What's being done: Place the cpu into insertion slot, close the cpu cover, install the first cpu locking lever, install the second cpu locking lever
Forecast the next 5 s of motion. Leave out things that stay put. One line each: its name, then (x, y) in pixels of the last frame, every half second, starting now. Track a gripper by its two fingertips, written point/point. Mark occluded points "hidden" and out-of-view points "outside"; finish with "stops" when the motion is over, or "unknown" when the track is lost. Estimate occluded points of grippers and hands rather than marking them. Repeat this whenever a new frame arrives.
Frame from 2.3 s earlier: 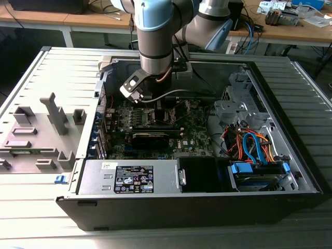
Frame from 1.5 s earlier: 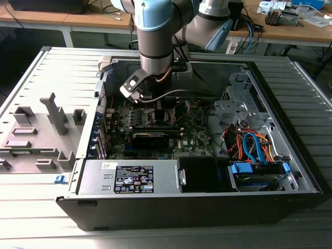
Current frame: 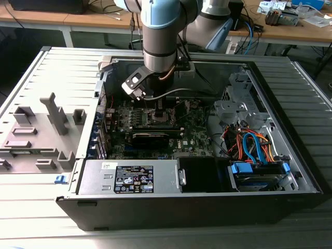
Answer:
gripper: (160, 118)/(159, 114) (159, 116)/(159, 116) (160, 113)/(160, 113) (160, 111)/(160, 111) (161, 109)/(161, 109) (161, 103)/(161, 103) (161, 103)/(161, 103) (161, 102)/(161, 102) (161, 98)/(161, 98) stops

